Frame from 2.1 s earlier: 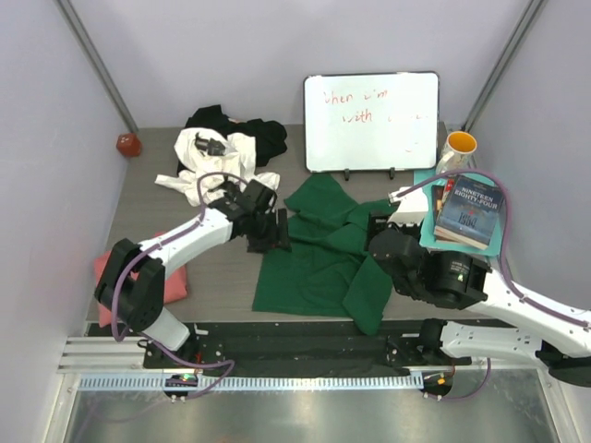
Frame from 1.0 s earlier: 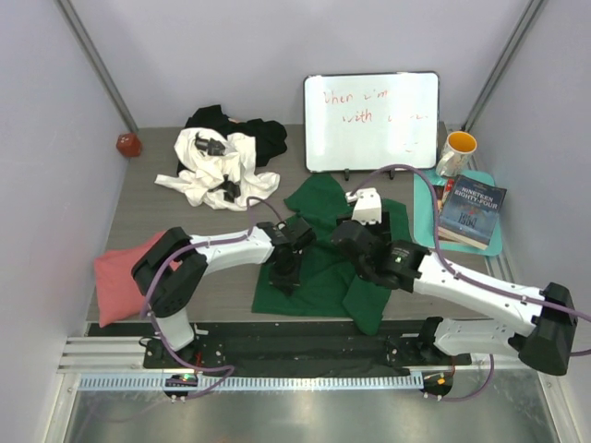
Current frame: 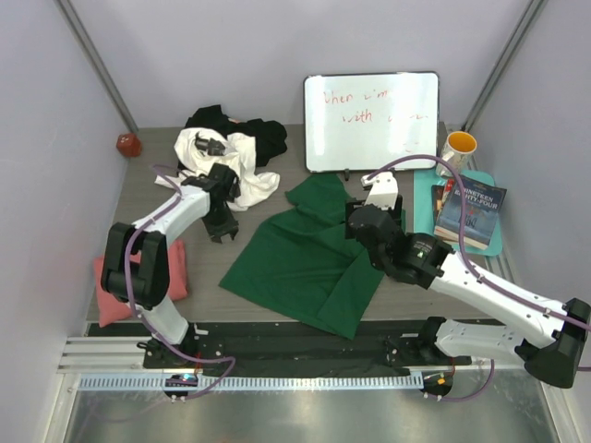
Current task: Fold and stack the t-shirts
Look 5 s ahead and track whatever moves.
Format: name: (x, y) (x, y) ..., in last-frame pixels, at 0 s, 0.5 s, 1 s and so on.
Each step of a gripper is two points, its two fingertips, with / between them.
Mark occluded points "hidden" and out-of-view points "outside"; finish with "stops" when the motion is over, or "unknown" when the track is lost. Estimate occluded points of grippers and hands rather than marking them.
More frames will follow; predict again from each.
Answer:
green t-shirt: (318, 257) (318, 257) (318, 257) (303, 249) (294, 243) (294, 242) (294, 242) (294, 242) (295, 241) (298, 241) (304, 238)
robot's left gripper: (223, 242)/(232, 238) (225, 269)/(244, 264) (236, 282)/(245, 281) (225, 257)/(225, 257) (207, 223)/(207, 223) (207, 229)/(207, 229) (208, 230)/(208, 230) (210, 230)/(210, 230) (210, 230)/(210, 230) (203, 228)/(204, 228) (188, 229)/(188, 229)
robot's right gripper: (353, 215)/(380, 213) (351, 217)/(378, 215) (353, 215)/(381, 213) (354, 215)/(382, 213) (348, 218)/(375, 214) (325, 225)/(350, 218) (328, 238)/(346, 232) (356, 231)/(356, 231) (397, 228)/(397, 228) (434, 224)/(434, 224) (446, 206)/(446, 206)

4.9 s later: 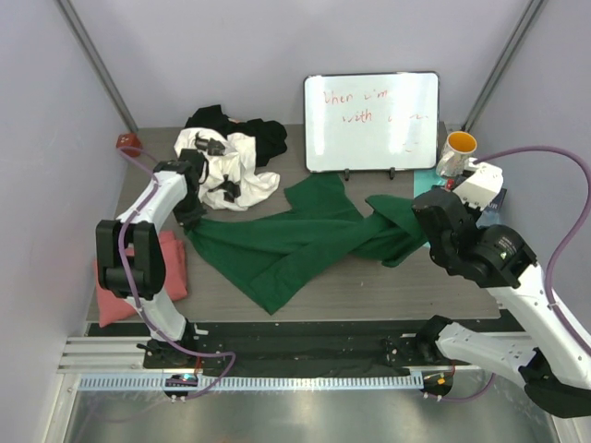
robot's left gripper: (190, 229)/(190, 229) (182, 229)/(182, 229) (186, 229)/(186, 229) (182, 232)/(191, 228) (196, 224)/(211, 218) (242, 254)/(258, 253) (248, 268)/(265, 267) (250, 278)/(266, 278) (252, 279)/(260, 279) (253, 275)/(253, 275) (248, 263)/(249, 263)
robot's right gripper: (444, 208)/(445, 208) (448, 192)/(448, 192) (436, 187)/(436, 187) (420, 192)/(420, 192) (413, 213)/(413, 213) (415, 226)/(416, 226) stops

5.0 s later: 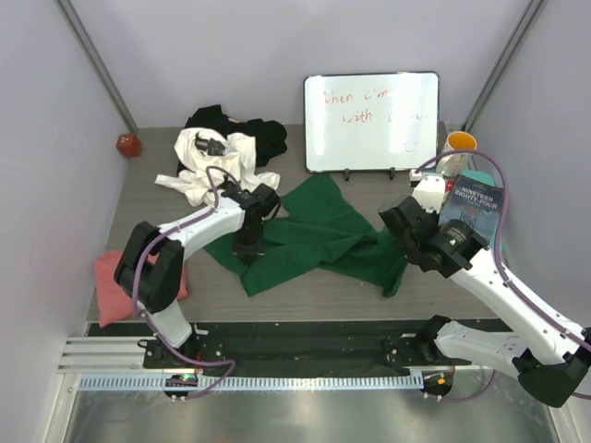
green t-shirt: (308, 241) (318, 241) (322, 242) (322, 242) (322, 241) (322, 240) (320, 239) stops
robot's left gripper: (248, 263)/(249, 263) (249, 245)/(249, 245) (249, 257)/(255, 258) (252, 259)/(252, 259) (250, 244)/(251, 244) (244, 241)/(245, 241) (235, 237)/(235, 237) (230, 238)/(230, 238) stops
robot's right gripper: (412, 228)/(415, 229) (405, 235)/(413, 236) (404, 235)/(412, 236) (404, 234)/(412, 235) (404, 234)/(412, 235) (401, 234)/(413, 235) (392, 238)/(414, 236) (386, 245)/(403, 243) (376, 254)/(394, 251) (377, 260)/(394, 256) (382, 261)/(397, 258)

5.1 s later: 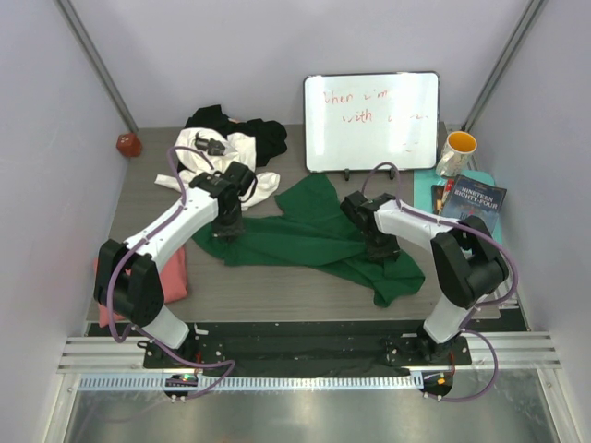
green t-shirt: (316, 240) (317, 239) (322, 237) (324, 234) (322, 234) (320, 233) (322, 231) (320, 209) (312, 192) (317, 196) (316, 189)
robot's left gripper: (228, 239)/(229, 239) (228, 240)/(229, 240) (225, 236)/(225, 236) (221, 229)/(221, 229) (220, 228)/(221, 228) (220, 228)/(220, 228) (216, 224)/(216, 224) (194, 183)/(194, 183) (163, 154)/(163, 153) (145, 148)/(145, 148) (155, 141)/(155, 141)
robot's right gripper: (386, 261)/(394, 259) (395, 250)/(395, 250) (402, 213)/(402, 213) (407, 208)/(407, 208) (396, 217)/(396, 217) (389, 218)/(389, 218) (396, 197)/(396, 197) (441, 154)/(441, 154) (458, 128)/(458, 128) (464, 120)/(464, 120) (439, 109)/(439, 109)

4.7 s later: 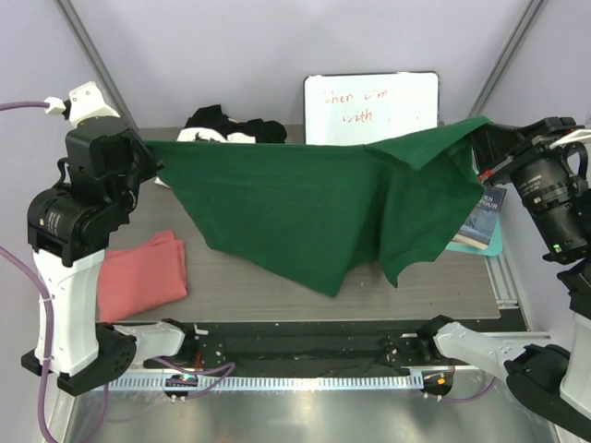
green t-shirt: (319, 203) (314, 178) (309, 154) (307, 167) (304, 182) (301, 156) (290, 137) (301, 171) (306, 164) (305, 144) (307, 166)
robot's left gripper: (144, 148)/(145, 148) (173, 132)/(173, 131) (165, 101)/(165, 101) (145, 116)/(146, 116) (166, 116)/(166, 116) (174, 90)/(175, 90) (134, 82)/(134, 82) (158, 126)/(158, 126) (174, 90)/(174, 90) (189, 82)/(189, 82) (196, 102)/(196, 102)
robot's right gripper: (469, 117)/(469, 117) (414, 100)/(414, 100) (441, 59)/(441, 59) (463, 66)/(463, 66) (429, 93)/(429, 93) (424, 64)/(424, 64) (454, 43)/(454, 43) (448, 102)/(448, 102) (422, 88)/(422, 88) (433, 52)/(433, 52) (418, 87)/(418, 87)

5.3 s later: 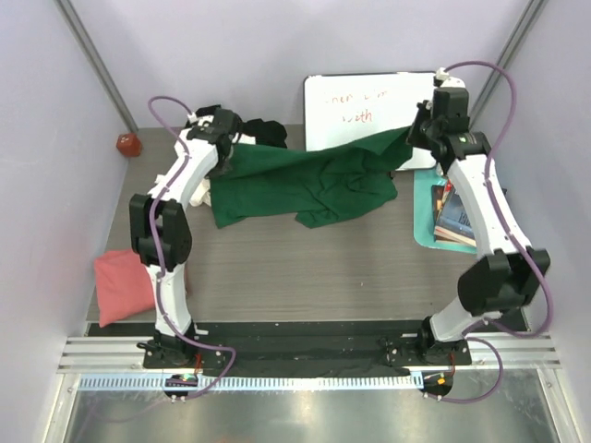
green t-shirt: (309, 183) (302, 158) (294, 131) (297, 131) (309, 151) (299, 119) (290, 122) (311, 179) (310, 133) (314, 115) (317, 167)
robot's left gripper: (210, 176)/(210, 176) (187, 133)/(187, 133) (176, 75)/(176, 75) (133, 67)/(133, 67) (170, 90)/(171, 90) (173, 72)/(173, 72) (124, 76)/(124, 76) (191, 142)/(191, 142) (192, 85)/(193, 85) (191, 68)/(191, 68) (194, 143)/(194, 143)
robot's right gripper: (413, 133)/(413, 133) (439, 109)/(439, 109) (430, 46)/(430, 46) (482, 12)/(482, 12) (450, 55)/(450, 55) (445, 23)/(445, 23) (505, 23)/(505, 23) (432, 131)/(432, 131) (442, 41)/(442, 41) (456, 15)/(456, 15) (439, 117)/(439, 118)

